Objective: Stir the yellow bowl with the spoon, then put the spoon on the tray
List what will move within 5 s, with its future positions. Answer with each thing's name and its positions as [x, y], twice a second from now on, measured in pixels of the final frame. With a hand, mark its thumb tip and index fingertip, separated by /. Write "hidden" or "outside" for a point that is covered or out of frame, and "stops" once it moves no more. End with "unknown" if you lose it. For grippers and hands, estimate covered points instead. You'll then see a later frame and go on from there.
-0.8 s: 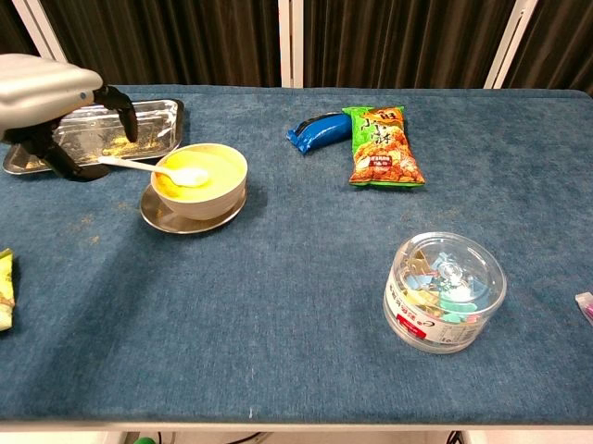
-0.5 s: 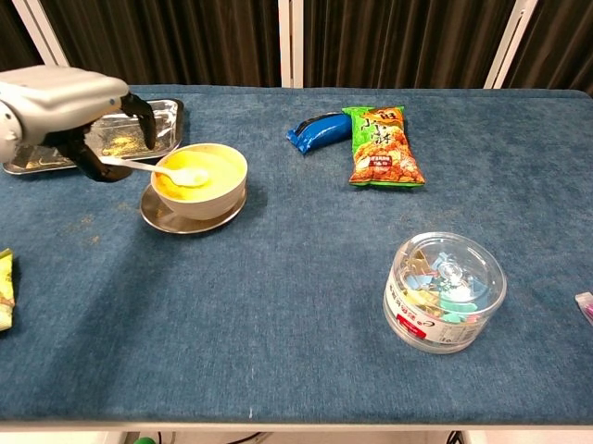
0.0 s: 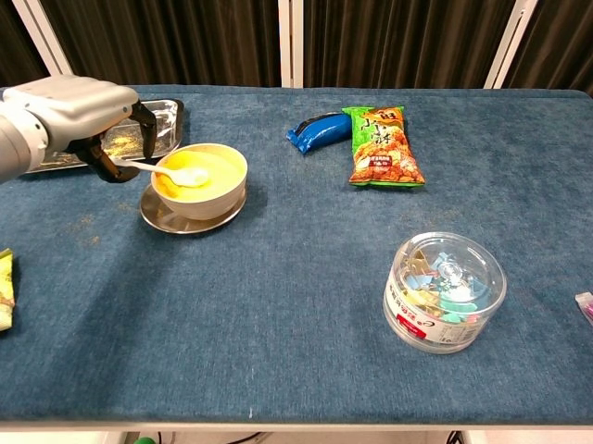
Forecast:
white plastic spoon: [158, 170] [158, 170] [158, 168] [160, 162] [165, 149] [172, 146] [176, 158] [173, 162] [159, 147] [154, 138] [156, 139]
five-fingered robot hand: [135, 172]/[148, 155] [137, 173]/[146, 160] [135, 170]/[143, 159] [135, 157]/[145, 146] [140, 137]/[151, 127] [148, 132]/[160, 122] [155, 150]/[166, 139] [155, 159]/[163, 148] [142, 145]/[149, 135] [134, 132]/[142, 122] [133, 130]/[144, 120]

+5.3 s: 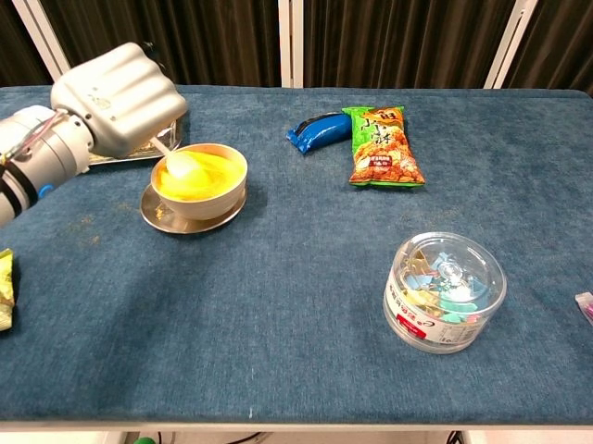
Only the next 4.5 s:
white plastic spoon: [164, 149] [171, 163] [156, 147] [153, 133] [148, 125] [144, 128] [154, 122] [127, 103] [90, 113] [94, 140]
five-fingered robot hand: [140, 139]/[152, 129] [154, 161]/[163, 149] [139, 143]/[145, 133] [140, 131]/[147, 121] [133, 121]/[141, 111] [124, 117]/[135, 107] [131, 110]/[142, 101] [105, 100]/[112, 89] [52, 103]/[55, 85] [25, 103]/[22, 70]

